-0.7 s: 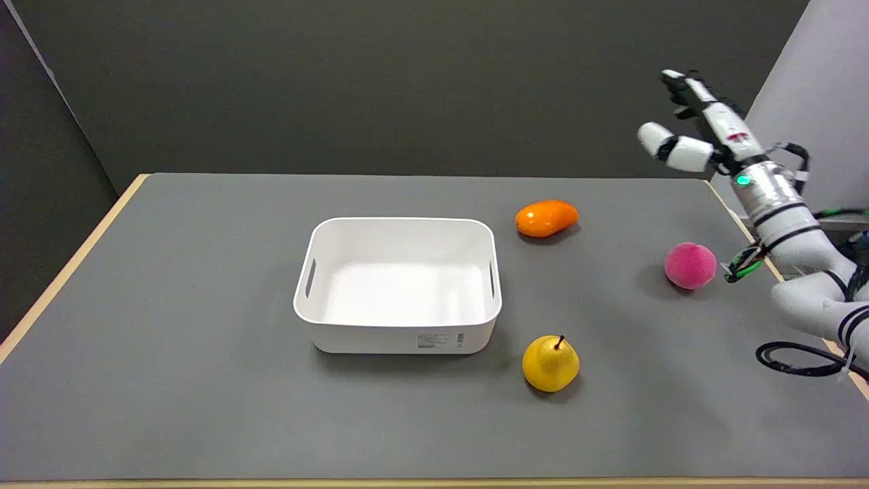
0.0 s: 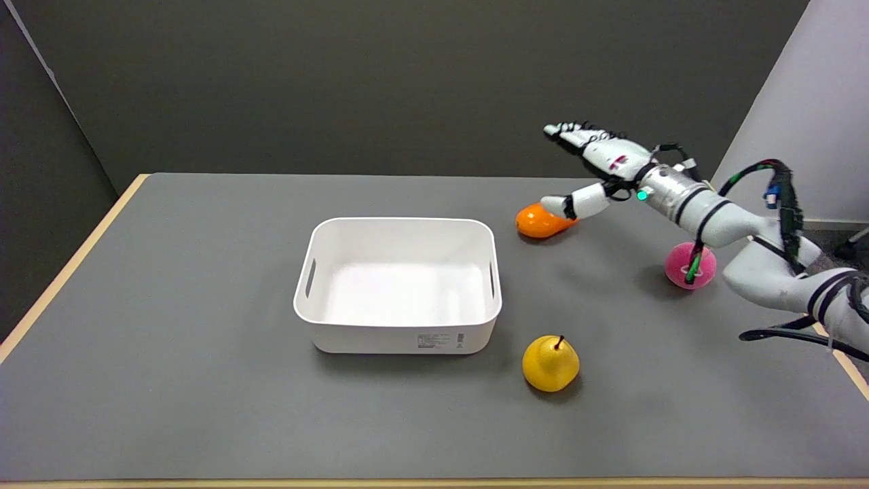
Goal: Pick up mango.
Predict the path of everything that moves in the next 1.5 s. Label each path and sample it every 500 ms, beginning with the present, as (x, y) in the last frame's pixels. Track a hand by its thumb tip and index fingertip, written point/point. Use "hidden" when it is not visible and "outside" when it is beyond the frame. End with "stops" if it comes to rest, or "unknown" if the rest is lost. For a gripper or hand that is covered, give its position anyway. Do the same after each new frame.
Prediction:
five-fingered robot hand: (545, 202)/(547, 130) (534, 234)/(528, 162) (534, 240)/(531, 176) (534, 244)/(536, 188)

